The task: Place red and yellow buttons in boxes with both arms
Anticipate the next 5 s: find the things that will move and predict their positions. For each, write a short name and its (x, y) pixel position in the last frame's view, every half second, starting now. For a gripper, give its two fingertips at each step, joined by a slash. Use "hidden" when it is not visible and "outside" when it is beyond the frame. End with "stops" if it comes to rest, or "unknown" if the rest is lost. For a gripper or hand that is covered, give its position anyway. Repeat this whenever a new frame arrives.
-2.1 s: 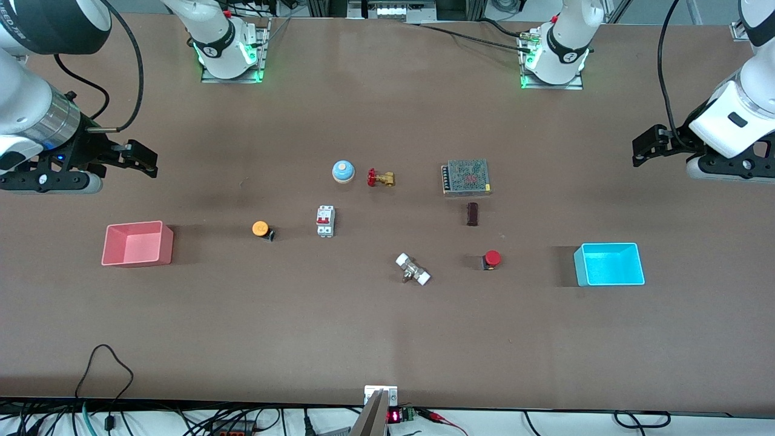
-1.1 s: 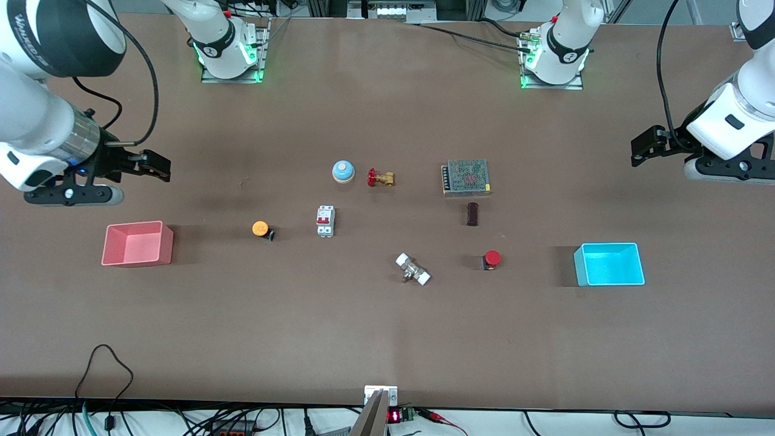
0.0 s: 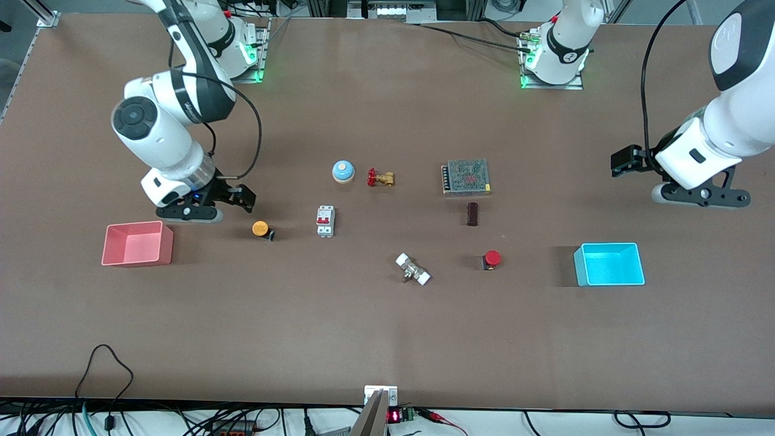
yellow push button: (263, 230) (263, 230) (263, 230) (263, 230) (263, 230) (245, 229) (225, 228) (201, 231) (174, 238) (146, 245) (132, 249)
robot's left gripper: (614, 174)/(660, 178) (557, 206)/(601, 210) (515, 248)/(554, 248) (488, 268)/(523, 267) (479, 262)/(511, 261) (474, 263)/(505, 262) (473, 263)/(503, 262) (474, 263)/(495, 262) (480, 265)/(492, 265) (498, 267)/(511, 267) (546, 264)/(561, 264)
robot's right gripper: (215, 209)/(249, 210) (233, 224)/(266, 227) (241, 228)/(274, 229) (245, 229)/(276, 229) (251, 230)/(273, 230) (257, 231)/(270, 230) (236, 234)/(250, 234) (166, 231)/(182, 229) (117, 234)/(132, 230) (118, 247)/(132, 242) (133, 250)/(146, 246)

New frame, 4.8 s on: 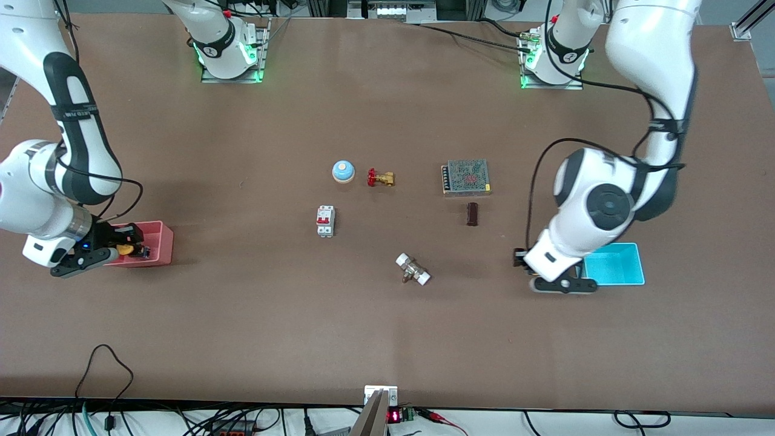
red push button: hidden hidden (628, 258) (617, 259) (612, 261) stops
robot's left gripper: (523, 267)/(538, 267) (579, 263)/(594, 264) (614, 262)/(629, 262) (601, 263)/(614, 263) (600, 262)/(613, 263) (597, 265)/(610, 265) (596, 267)/(614, 267) (592, 267)/(623, 268) (605, 259)/(640, 260) (621, 226)/(663, 229) (629, 194)/(676, 200)
robot's right gripper: (126, 251)/(140, 246) (136, 250)/(149, 245) (135, 249)/(147, 244) (129, 252)/(153, 243) (119, 257)/(151, 245) (101, 243)/(138, 232) (81, 203)/(125, 196) (91, 188)/(137, 181) (93, 177)/(140, 170) stops

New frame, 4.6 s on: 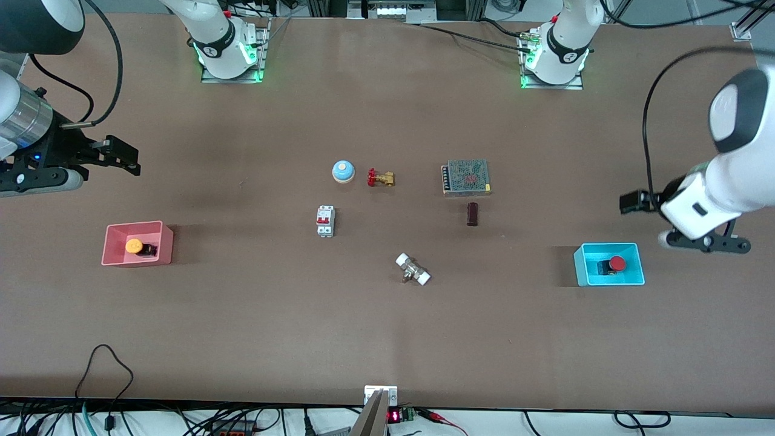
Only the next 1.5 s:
robot's left gripper: (623, 209)/(667, 213) (633, 195)/(681, 200) (642, 184)/(691, 188) (634, 161)/(682, 165)

